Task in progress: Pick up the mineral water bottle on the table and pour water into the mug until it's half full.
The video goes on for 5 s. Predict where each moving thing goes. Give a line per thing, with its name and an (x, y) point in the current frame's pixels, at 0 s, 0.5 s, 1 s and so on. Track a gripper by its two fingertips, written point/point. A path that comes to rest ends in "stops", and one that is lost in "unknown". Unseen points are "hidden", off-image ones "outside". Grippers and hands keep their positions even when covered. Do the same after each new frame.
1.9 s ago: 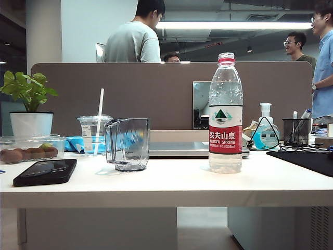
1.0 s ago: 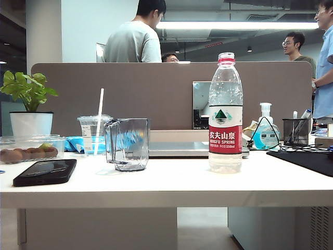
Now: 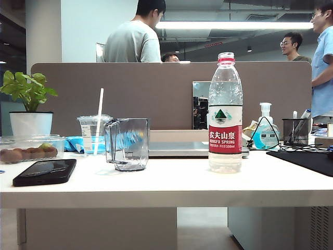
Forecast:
clear water bottle with red label: (225, 115) (225, 115) (225, 115) (225, 115) (226, 115) (223, 114) (220, 114) (203, 96) (197, 100) (198, 110) (199, 111)
robot's left gripper: outside (61, 50)/(61, 50) (54, 62)/(54, 62) (55, 64)/(55, 64) (54, 69)/(54, 69) stops
robot's right gripper: outside (290, 35)/(297, 37) (240, 100)/(269, 104) (223, 118)/(255, 121) (208, 123)/(238, 125) (205, 126)/(223, 127) (205, 127)/(219, 127) (197, 112)/(208, 105) (194, 103)/(202, 92) (203, 125)/(206, 111) (207, 125)/(207, 110)

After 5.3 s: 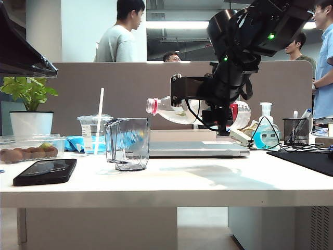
clear water bottle with red label: (199, 111) (195, 108) (190, 102) (188, 94) (189, 95) (190, 95) (191, 94) (191, 93) (184, 98) (194, 91) (203, 104)
robot's right gripper: (207, 124)/(206, 110) (202, 117)/(200, 103) (199, 115)/(196, 100) (197, 105)/(194, 90) (198, 105)/(194, 91) (200, 104)/(195, 90) (201, 104)/(196, 89) (200, 103)/(196, 88) (187, 113)/(193, 101) (184, 112)/(199, 109) (191, 124)/(207, 124)

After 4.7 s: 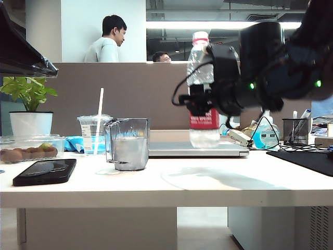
clear water bottle with red label: (203, 92) (203, 114) stops
robot's left gripper: (54, 72)/(54, 72) (53, 72)/(53, 72) (53, 72)/(53, 72) (52, 46)/(52, 46) outside outside stops
robot's right gripper: (192, 107)/(207, 107) (191, 127)/(207, 127) (183, 133)/(214, 132) (198, 117)/(231, 118) (248, 85)/(249, 85) (259, 89)/(259, 89) (257, 89)/(257, 89) outside outside outside outside

